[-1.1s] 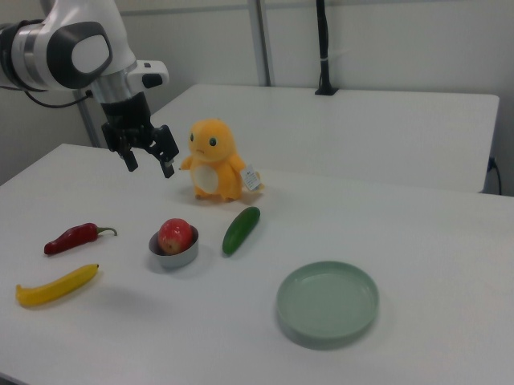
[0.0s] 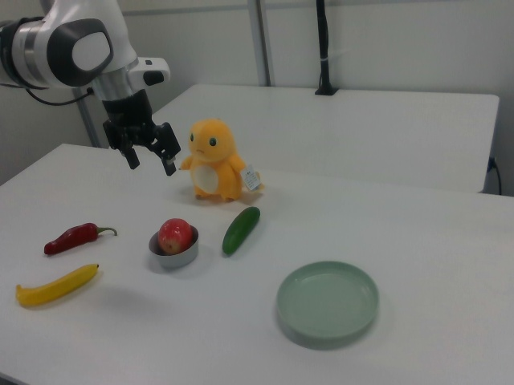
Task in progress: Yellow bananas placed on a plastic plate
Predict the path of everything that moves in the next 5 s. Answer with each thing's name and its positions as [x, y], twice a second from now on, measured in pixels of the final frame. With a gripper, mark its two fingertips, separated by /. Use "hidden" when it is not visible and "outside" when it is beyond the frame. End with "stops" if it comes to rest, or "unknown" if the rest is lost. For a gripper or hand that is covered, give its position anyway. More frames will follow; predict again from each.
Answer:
yellow banana: [58, 288] [58, 288] [58, 288] [58, 288] [58, 288] [58, 288] [58, 287] [63, 283] [67, 278] [88, 270] [147, 253]
gripper: [172, 173]/[139, 168] [172, 173]/[139, 167] [150, 194]/[122, 183] [88, 240]/[68, 227] [62, 268]/[44, 254] [66, 280]/[49, 266] [70, 287]/[53, 274] [72, 294]/[64, 288] [72, 292]/[66, 288] [109, 264]/[102, 260] [162, 240]/[153, 237]

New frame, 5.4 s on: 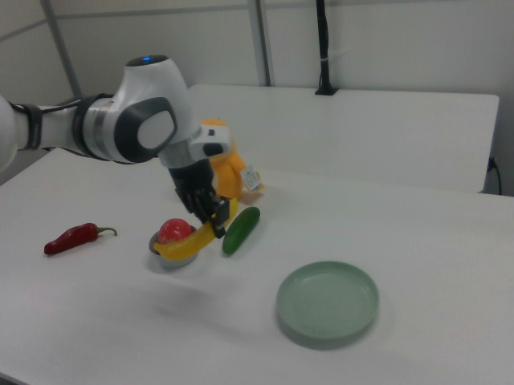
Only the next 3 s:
yellow banana: [198, 237] [253, 259] [297, 278] [310, 289] [322, 301] [329, 307] [329, 307]
gripper: [220, 235]/[210, 231] [288, 258]/[278, 252] [324, 278]/[313, 270] [335, 284]/[307, 264] [312, 277]/[284, 259] [217, 206]/[188, 194] [162, 176]/[133, 165]

